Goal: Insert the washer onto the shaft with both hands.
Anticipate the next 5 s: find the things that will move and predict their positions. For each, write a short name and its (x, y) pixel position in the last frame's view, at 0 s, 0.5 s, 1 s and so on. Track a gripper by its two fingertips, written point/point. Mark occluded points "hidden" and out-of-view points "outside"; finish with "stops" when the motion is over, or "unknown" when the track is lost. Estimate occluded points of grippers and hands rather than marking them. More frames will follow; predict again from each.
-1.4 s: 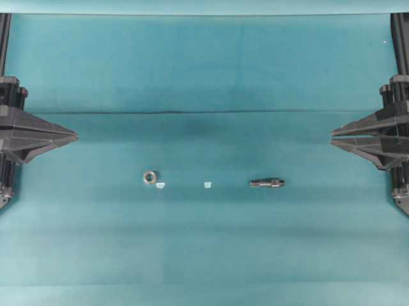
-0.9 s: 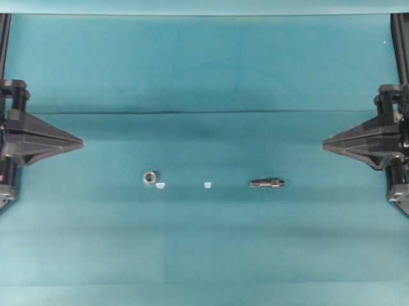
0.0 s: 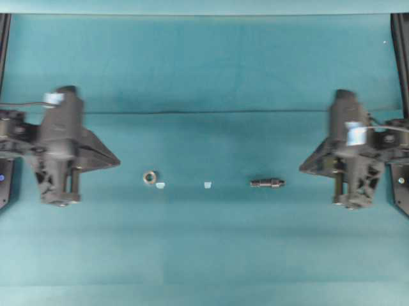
robot's left gripper: (119, 161)/(119, 162) (128, 164)/(128, 165) (135, 166)/(135, 167) (138, 152)/(137, 183) (145, 153)/(144, 189) (150, 156)/(147, 191) (153, 159)/(152, 194) (153, 163)/(153, 196) stops
robot's right gripper: (304, 167)/(304, 167) (286, 168)/(286, 168) (282, 170)/(282, 167) (281, 192)/(281, 150) (272, 189)/(271, 147) (271, 193)/(270, 153) (272, 198)/(270, 159) (271, 200)/(269, 161) (272, 201)/(270, 162) (272, 203)/(269, 165) (275, 202)/(273, 164)

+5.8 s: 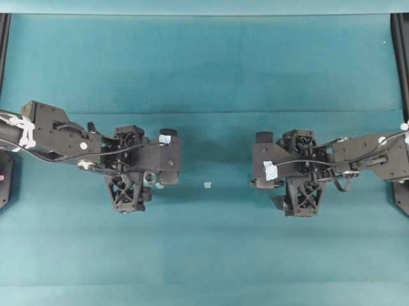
dark metal shaft: (267, 183) (267, 183) (267, 183) (267, 183) (267, 183) (267, 183) (267, 183) (267, 182) (268, 179) (268, 176) (263, 174)
robot's left gripper: (154, 163)/(154, 196) (154, 163)/(154, 196) (154, 163)/(154, 196) (154, 174)/(154, 191) (154, 178)/(154, 191) (154, 178)/(154, 191) (154, 178)/(154, 191) (154, 178)/(154, 191) (155, 177)/(155, 190) stops
robot's right gripper: (277, 200)/(275, 162) (279, 199)/(277, 161) (278, 200)/(276, 161) (276, 188)/(276, 173) (274, 185)/(273, 178) (274, 185)/(274, 177) (275, 181)/(275, 178) (275, 181)/(275, 178) (275, 181)/(275, 177) (275, 179)/(275, 176) (268, 174)/(268, 170)

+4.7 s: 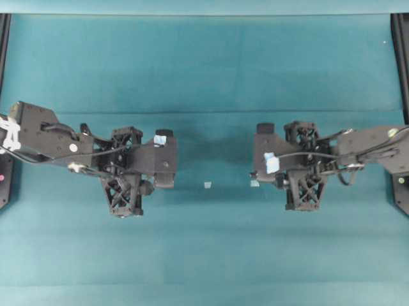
metal washer: (148, 174) (148, 173) (173, 176) (183, 179) (191, 182) (198, 185) (207, 191) (211, 193) (215, 196) (218, 197) (224, 199)
dark metal shaft: (267, 175) (261, 174) (254, 185) (248, 192) (242, 198) (237, 201) (235, 201) (232, 200) (230, 200) stops
robot's left gripper: (156, 175)/(156, 189) (157, 174)/(157, 188) (178, 168)/(178, 183) (187, 171)/(188, 186) (194, 173)/(194, 188) (198, 176)/(199, 191) (211, 184)/(211, 199) (216, 187)/(216, 202) (217, 188)/(217, 203) (220, 190)/(220, 205) (226, 192)/(226, 206)
robot's right gripper: (272, 176)/(272, 172) (266, 174)/(266, 171) (261, 186)/(261, 183) (254, 190)/(254, 186) (248, 200)/(248, 196) (244, 203)/(244, 199) (240, 203)/(240, 199) (240, 203)/(239, 199) (237, 202)/(237, 198) (234, 202)/(234, 199) (234, 203)/(233, 199)

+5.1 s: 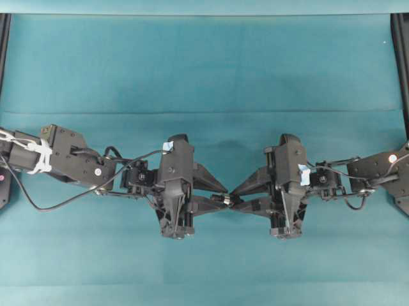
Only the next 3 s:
robot's left gripper: (226, 192)/(226, 207) (230, 192)/(230, 207) (229, 193)/(230, 208) (232, 194)/(233, 208) (232, 187)/(234, 216) (232, 182)/(232, 220) (202, 175)/(200, 214)

